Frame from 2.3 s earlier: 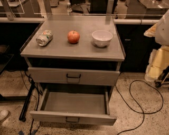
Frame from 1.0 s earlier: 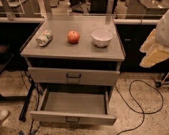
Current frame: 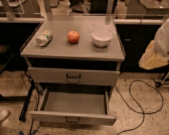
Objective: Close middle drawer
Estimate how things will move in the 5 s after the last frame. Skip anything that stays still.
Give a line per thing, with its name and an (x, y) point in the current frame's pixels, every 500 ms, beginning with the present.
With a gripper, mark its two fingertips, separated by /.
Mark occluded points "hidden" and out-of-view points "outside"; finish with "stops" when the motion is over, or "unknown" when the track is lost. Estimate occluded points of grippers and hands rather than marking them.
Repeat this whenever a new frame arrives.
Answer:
robot gripper: (140, 62)/(140, 65) (136, 83)/(137, 85) (133, 103)/(133, 105) (128, 112)/(129, 114) (123, 121)/(124, 123) (120, 124)/(121, 126) (115, 126)/(116, 128) (111, 127)/(112, 129) (109, 127)/(110, 129) (107, 127)/(108, 129) (103, 126)/(104, 128)

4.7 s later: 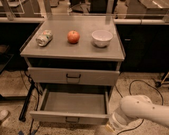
gray drawer with black handle: (74, 105) (74, 105) (74, 105) (74, 105) (74, 105) (74, 105) (74, 104) (75, 101) (75, 97) stops
robot gripper: (105, 127)/(107, 129) (102, 126)/(103, 127) (99, 125)/(100, 126) (96, 122)/(97, 124) (96, 122)/(97, 124) (96, 121)/(97, 124) (99, 116)/(92, 130) (100, 114)/(91, 131) (101, 111)/(91, 132) (99, 116)/(93, 128) (97, 119)/(95, 125)

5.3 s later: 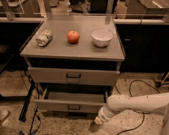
gray drawer with black handle: (75, 97) (75, 97) (75, 97) (75, 97) (75, 97) (75, 97) (76, 94) (76, 90) stops
robot gripper: (95, 121)/(96, 122) (94, 117)/(95, 119) (93, 114)/(94, 116) (92, 111)/(93, 113) (90, 109)/(91, 111) (90, 109)/(91, 111) (92, 104)/(88, 115) (94, 100)/(85, 119) (94, 102)/(86, 118) (91, 107)/(90, 113) (89, 107)/(90, 109)

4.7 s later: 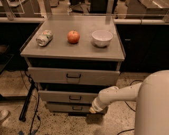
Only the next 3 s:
robot gripper: (90, 109)/(91, 111) (89, 106)/(89, 108) (87, 104)/(88, 105) (86, 101)/(87, 103) (86, 100)/(87, 102) (86, 100)/(87, 102) (88, 98)/(84, 105)

